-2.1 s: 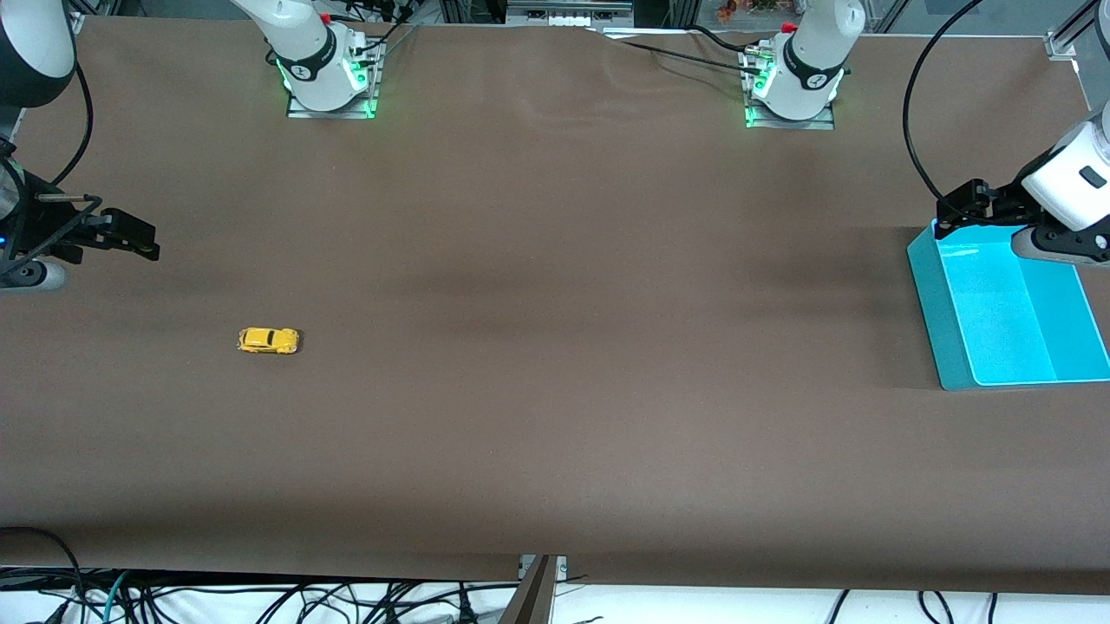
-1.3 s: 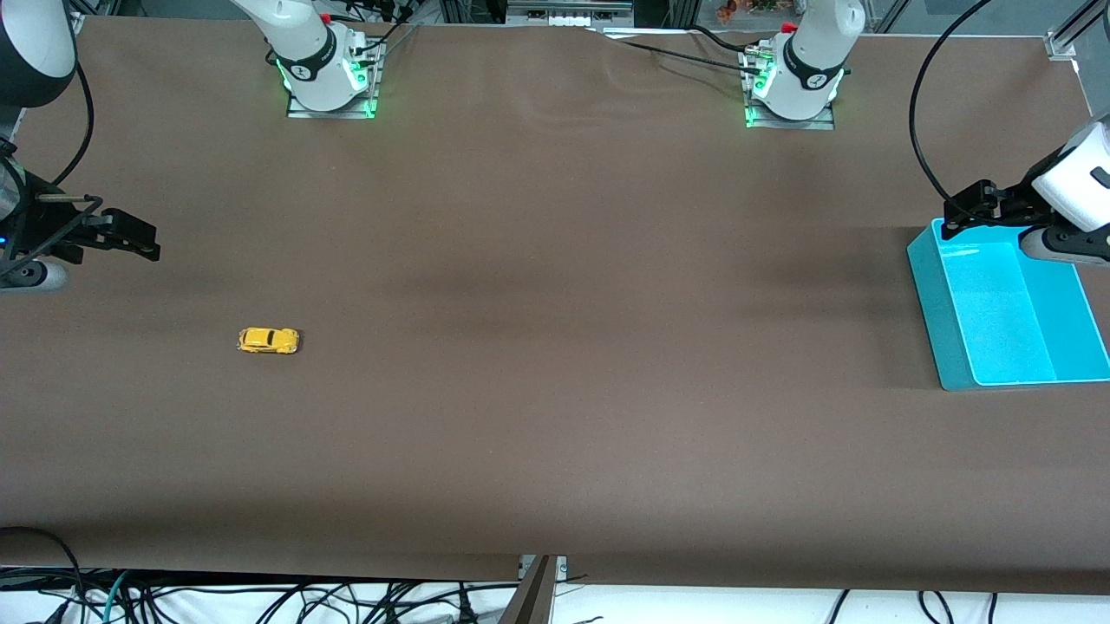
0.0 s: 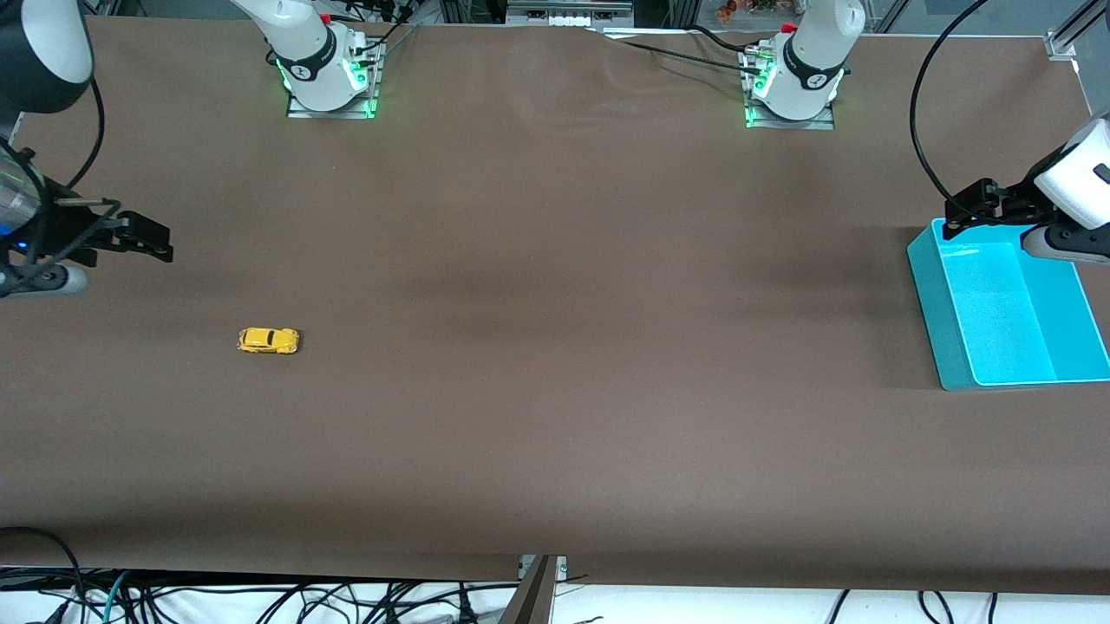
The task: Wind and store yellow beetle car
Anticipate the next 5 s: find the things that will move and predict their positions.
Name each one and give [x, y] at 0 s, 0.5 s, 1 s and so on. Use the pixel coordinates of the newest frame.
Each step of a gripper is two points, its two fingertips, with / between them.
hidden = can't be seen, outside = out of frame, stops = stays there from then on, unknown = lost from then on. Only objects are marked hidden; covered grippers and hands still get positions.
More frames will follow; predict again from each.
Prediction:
yellow beetle toy car: [269, 340] [269, 340] [269, 340] [269, 340] [269, 340] [269, 340] [269, 339] [269, 338] [267, 335] [227, 330] [195, 326]
robot's right gripper: [97, 260]/[166, 255] [124, 267]/[190, 259] [133, 288]/[182, 247] [167, 330]/[188, 278] [220, 348]/[233, 300] [244, 349]/[254, 304] [257, 351]/[266, 309] [256, 350]/[265, 310] [258, 341]/[261, 323] [220, 337]/[224, 319] [164, 331]/[168, 313]

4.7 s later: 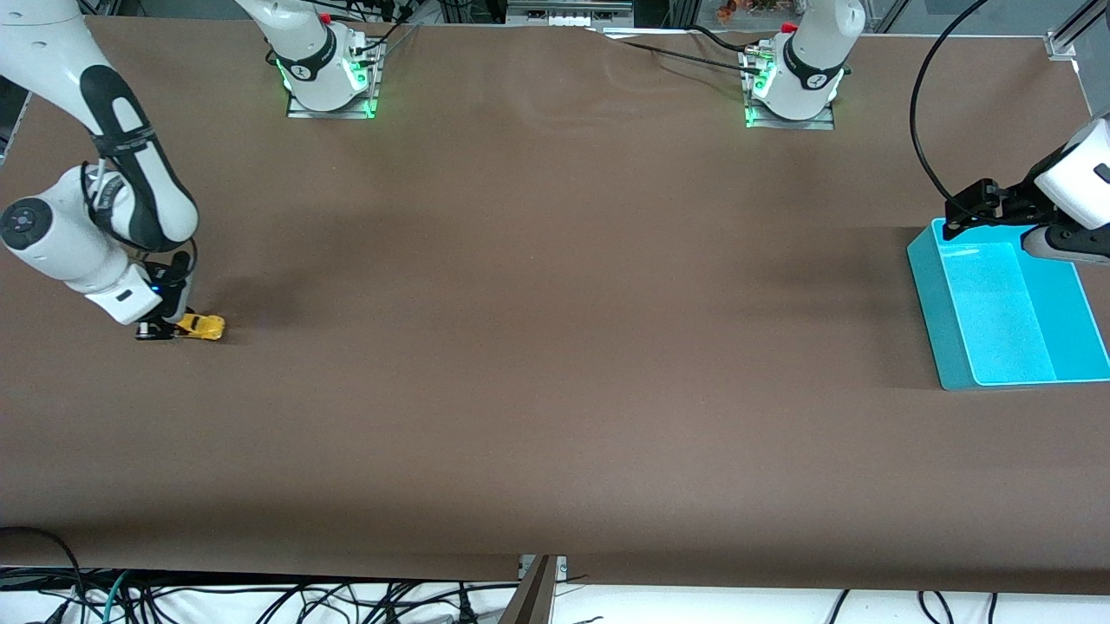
yellow beetle toy car: [194, 326] [196, 326] [221, 329] [427, 351] [673, 371] [840, 383] [912, 388] stops
robot's left gripper: [945, 235]/[1017, 244] [945, 235]/[1017, 244] [945, 235]/[1017, 244] [945, 236]/[1017, 244] [939, 241]/[1009, 250] [940, 246]/[1009, 253] [943, 245]/[1012, 254] [931, 257]/[993, 279] [926, 323]/[961, 368] [921, 371]/[939, 417] [907, 378]/[920, 415]
robot's right gripper: [184, 333]/[189, 315] [162, 331]/[167, 313] [166, 347]/[175, 309] [162, 353]/[172, 311] [170, 366]/[187, 323] [169, 373]/[201, 331] [204, 364]/[244, 330] [237, 344]/[287, 324] [189, 324]/[250, 307] [89, 304]/[160, 293] [43, 271]/[118, 264]

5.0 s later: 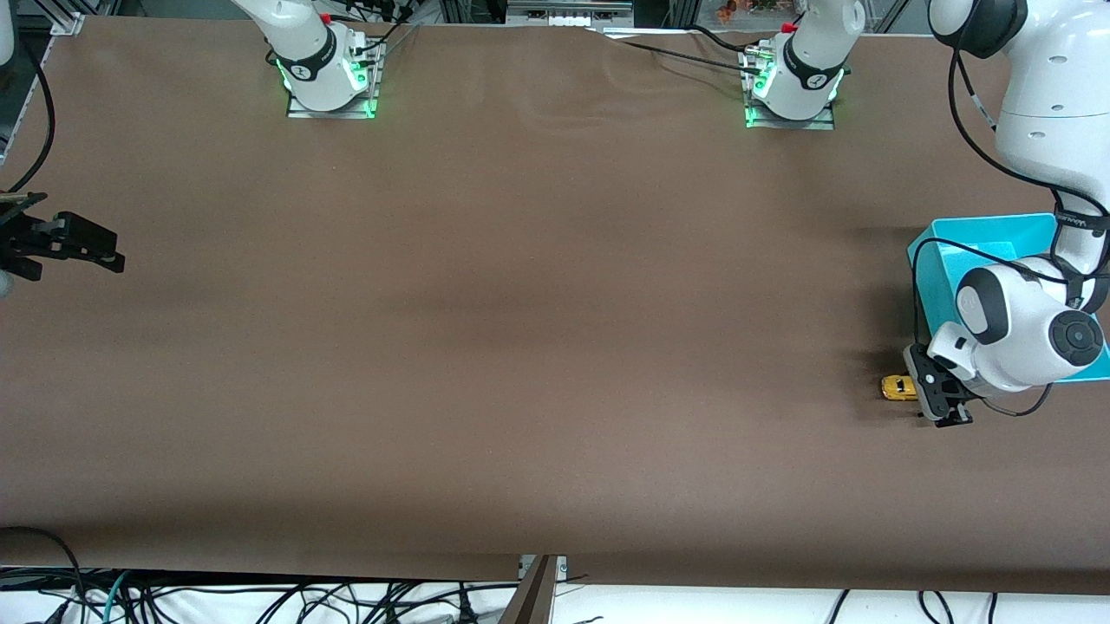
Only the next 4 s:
yellow beetle toy car: [912, 388] [921, 391] [959, 322] [975, 318] [989, 314] stops
robot's left gripper: [907, 377]/[921, 416] [912, 386]/[919, 409] [957, 312]/[962, 339] [1022, 288]/[1024, 314] [985, 305]/[988, 327] [1017, 281]/[1022, 329] [972, 225]/[1007, 277] [881, 239]/[942, 265] [876, 224]/[944, 237]
robot's right gripper: [43, 273]/[118, 265] [57, 241]/[128, 239] [56, 230]/[126, 231] [61, 230]/[130, 231] stops

